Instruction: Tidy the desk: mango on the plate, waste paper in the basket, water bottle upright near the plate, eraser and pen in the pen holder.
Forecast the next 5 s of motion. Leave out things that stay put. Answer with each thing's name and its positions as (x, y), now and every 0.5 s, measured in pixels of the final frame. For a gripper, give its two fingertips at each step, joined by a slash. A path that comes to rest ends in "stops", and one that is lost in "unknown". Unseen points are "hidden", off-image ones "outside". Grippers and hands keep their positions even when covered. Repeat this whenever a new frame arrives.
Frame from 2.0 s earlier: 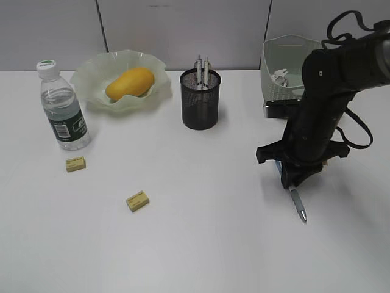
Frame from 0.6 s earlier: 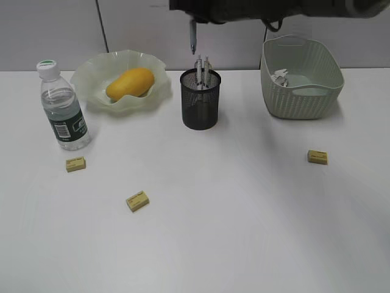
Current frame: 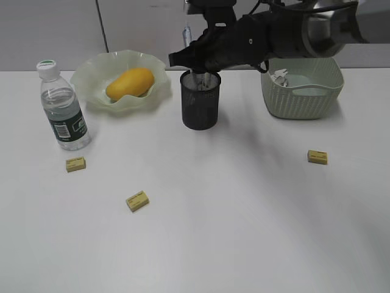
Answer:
light blue pen: (191, 60) (191, 89) stops
robot's right gripper: (190, 61)/(196, 60) (184, 63)/(203, 61) (200, 52)/(221, 48) (244, 89)/(267, 80) (275, 85)/(305, 75) (339, 162)/(381, 140) outside outside outside outside outside

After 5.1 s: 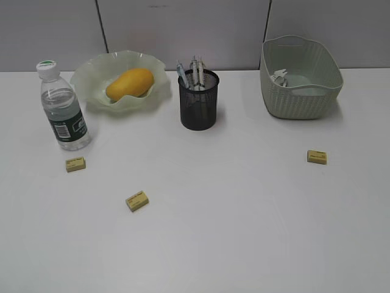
yellow eraser: (76, 164) (76, 164) (76, 164) (76, 164) (76, 164) (76, 164) (76, 164) (76, 164) (75, 164) (103, 168) (140, 102)
robot's left gripper: outside outside outside outside/(19, 149) (31, 169)/(61, 158) (48, 171)/(76, 162) (56, 166)/(82, 157) (66, 166)/(91, 158) (67, 168)/(83, 163) (96, 171)/(113, 168) (133, 107)/(148, 103)

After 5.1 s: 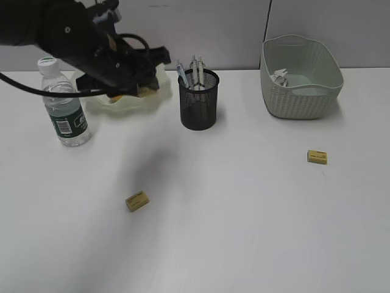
yellow eraser: (146, 90) (173, 53) (192, 58) hidden hidden hidden hidden hidden hidden hidden hidden
robot's left gripper: (140, 91)/(155, 86) (168, 52)/(182, 45) (190, 56)/(203, 49) (188, 64)/(205, 56) (186, 51)/(206, 42) (155, 30)/(179, 26) (108, 63)/(134, 70) (50, 103)/(77, 114) outside outside outside

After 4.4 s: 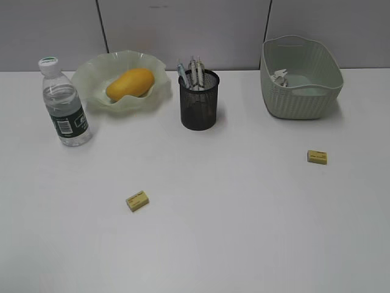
yellow eraser: (317, 157) (317, 157) (317, 157) (317, 157) (317, 157) (317, 157) (317, 157) (317, 157) (317, 145) (296, 106) (243, 31)
robot's right gripper: outside outside outside (336, 147)/(381, 137) (322, 145)/(361, 145) (305, 151)/(340, 154) (301, 153)/(331, 156) (306, 160)/(331, 163) (310, 160)/(328, 163) (289, 111)/(307, 113) (229, 23)/(247, 25)

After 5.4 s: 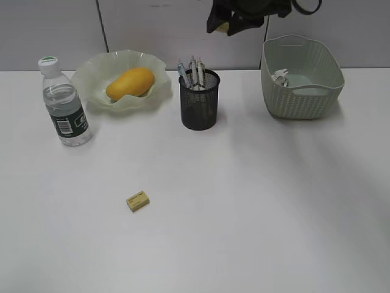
yellow eraser: (222, 27) (200, 65) hidden hidden hidden hidden hidden hidden hidden hidden hidden
robot's right gripper: (209, 30)/(226, 33) (191, 65)/(206, 67) (193, 64)/(209, 65) (190, 63)/(213, 64) (207, 68)/(231, 65) (249, 67)/(276, 58) (290, 62)/(323, 51) (384, 143)/outside outside outside outside

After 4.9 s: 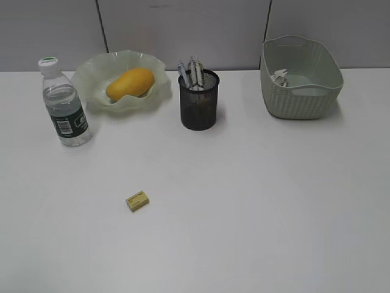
robot's left gripper: outside outside (35, 183)/(59, 208) (92, 180)/(113, 200) (115, 182)/(133, 201) (125, 191)/(141, 212) (128, 193)/(141, 210) (128, 198)/(133, 206) (154, 108)/(161, 115) (186, 36)/(195, 42) (195, 62)/(203, 66)

